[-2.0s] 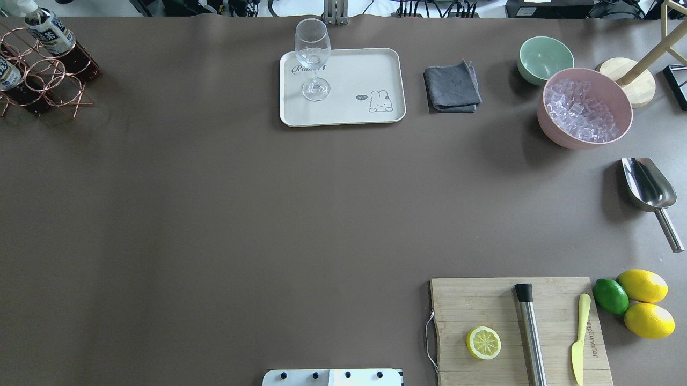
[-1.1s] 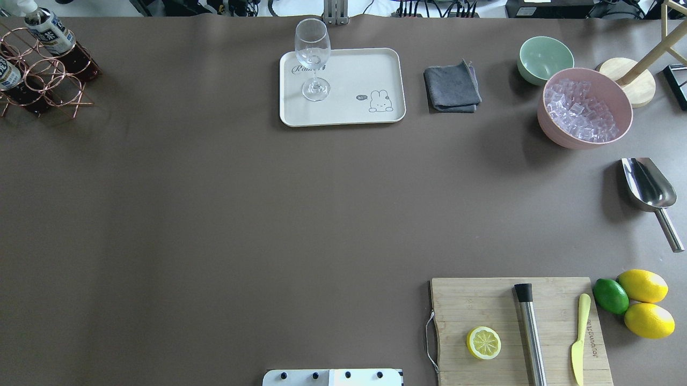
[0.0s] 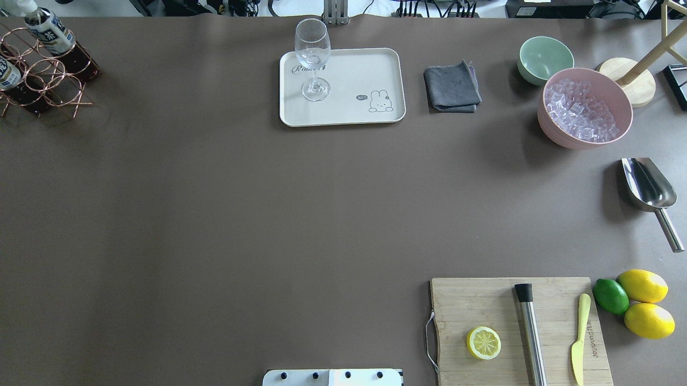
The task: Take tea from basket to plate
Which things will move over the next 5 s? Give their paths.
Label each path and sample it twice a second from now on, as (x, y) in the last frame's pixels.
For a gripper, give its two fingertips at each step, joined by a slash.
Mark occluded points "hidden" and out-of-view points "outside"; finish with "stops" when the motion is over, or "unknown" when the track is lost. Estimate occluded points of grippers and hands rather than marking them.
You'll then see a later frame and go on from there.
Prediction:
robot's right gripper: outside outside outside (684, 159)/outside (649, 159)/(657, 139) (611, 146)/(614, 120) (571, 130)/(573, 94) (516, 134)/(521, 92) (467, 155)/(475, 115) (438, 163)/(444, 121) (422, 156)/(426, 112)

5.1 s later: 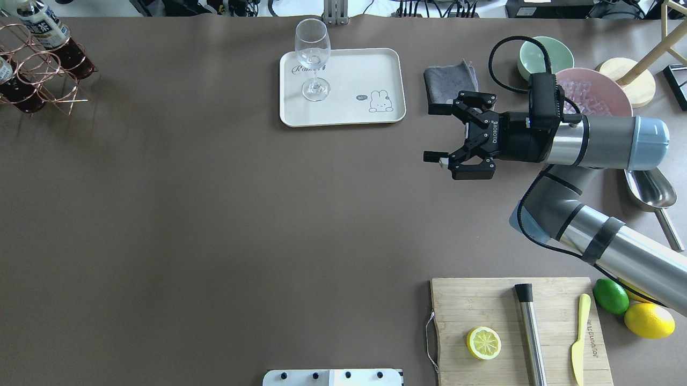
copper wire basket: (28, 71) (35, 82) (55, 101) (188, 191) (234, 199) (280, 207) (324, 215) (326, 222) stops
tea bottle with white cap: (54, 36) (63, 43) (86, 58) (234, 143) (278, 153) (322, 164) (365, 174) (368, 187) stops
tea bottle with white cap: (6, 77) (11, 90) (31, 111) (182, 199) (230, 208) (278, 217) (323, 227) (326, 234) stops
tea bottle with white cap: hidden hidden hidden (127, 163) (177, 172) (228, 180) (276, 189) (278, 196) stops
robot's left gripper: outside outside outside (140, 101)/(136, 86) (251, 132)/(248, 118) (297, 156)/(294, 142) (323, 174)/(321, 161) (329, 177)/(327, 164) (327, 175)/(324, 162) stops
robot's right gripper: (418, 169)/(420, 125) (423, 183)/(420, 138) (425, 182)/(422, 137) (429, 182)/(426, 137) (430, 181)/(428, 136) (432, 180)/(429, 136) (432, 179)/(430, 135) (431, 179)/(429, 134) (413, 186)/(410, 141) (393, 180)/(394, 137) (365, 183)/(371, 141)

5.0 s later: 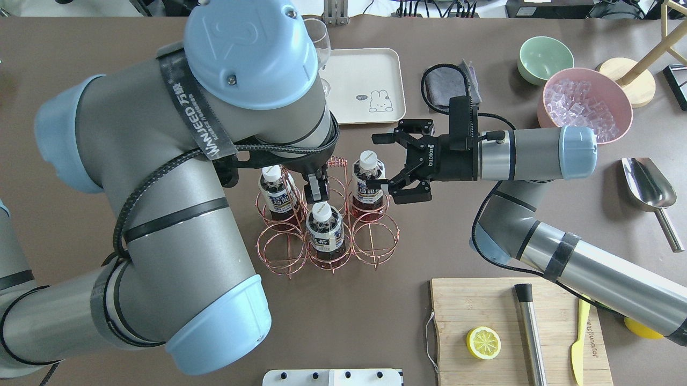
copper wire basket: (327, 222) (327, 221) (327, 221) (327, 220) (327, 220) (328, 220) (328, 217) (326, 212) (324, 207) (301, 195) (234, 169)
tea bottle with white cap: (368, 184) (368, 184) (367, 184) (367, 183) (367, 183) (368, 183) (369, 177) (378, 145) (387, 114) (389, 90) (379, 78)
tea bottle with white cap: (326, 233) (326, 232) (326, 232) (326, 231) (326, 231) (326, 229) (328, 229) (326, 226) (324, 222) (299, 210) (228, 182)
tea bottle with white cap: (279, 195) (279, 194) (278, 193) (278, 193) (278, 192) (278, 192) (277, 194) (276, 190) (274, 186) (252, 173) (186, 142)
robot's left gripper: (321, 174)/(319, 161) (320, 174)/(317, 160) (319, 172)/(316, 158) (318, 171)/(315, 158) (318, 171)/(315, 158) (318, 172)/(316, 158) (319, 172)/(316, 159) (318, 173)/(316, 159) (316, 171)/(313, 158) (275, 132)/(272, 117) (192, 97)/(192, 82)
robot's right gripper: (365, 183)/(370, 141) (361, 187)/(367, 146) (362, 179)/(368, 142) (359, 170)/(362, 149) (356, 169)/(360, 150) (360, 165)/(363, 151) (356, 158)/(359, 142) (354, 135)/(358, 118) (376, 85)/(381, 67) (383, 24)/(392, 9) outside

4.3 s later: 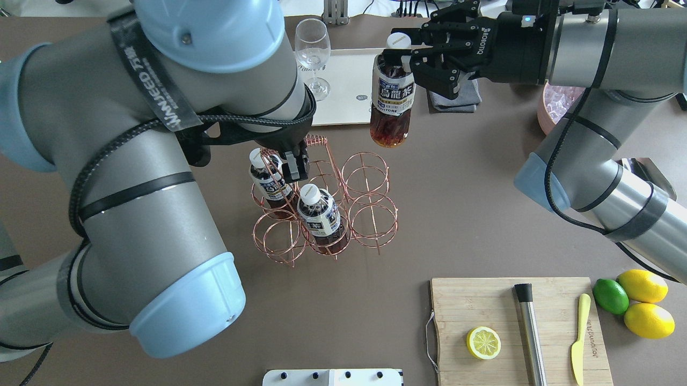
copper wire basket: (323, 204) (256, 178) (190, 152) (123, 126) (55, 98) (23, 75) stops
tea bottle with white cap: (393, 93) (382, 82) (372, 71) (362, 60) (365, 77) (370, 82) (374, 80) stops
tea bottle with white cap: (323, 220) (252, 192) (180, 164) (109, 135) (38, 102) (8, 84) stops
tea bottle with white cap: (274, 183) (208, 152) (142, 121) (76, 89) (18, 66) hidden hidden hidden hidden hidden hidden
robot's left gripper: (294, 147)/(291, 133) (224, 107)/(222, 92) (111, 81)/(113, 67) outside outside outside outside outside outside outside outside
robot's right gripper: (388, 44)/(396, 27) outside (354, 10)/outside (354, 45)/(365, 34) (359, 60)/(369, 49) (362, 59)/(372, 47) (359, 68)/(381, 43) (361, 83)/(388, 51) (369, 96)/(394, 64) (368, 89)/(393, 55) (397, 62)/(417, 29)

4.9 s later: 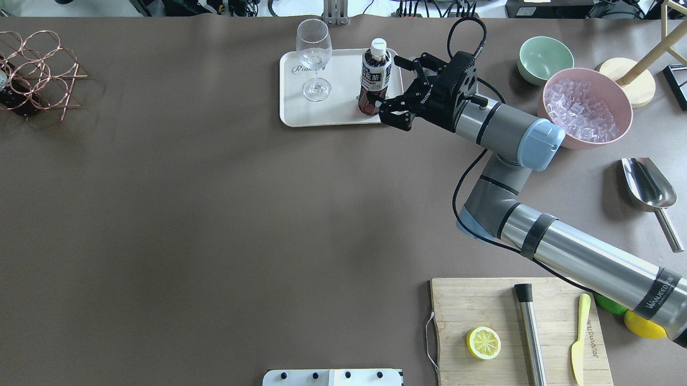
robot's right gripper: (385, 65)/(407, 31) (456, 75)/(470, 47) (539, 130)/(550, 112) (616, 210)/(632, 201) outside outside outside outside outside outside outside

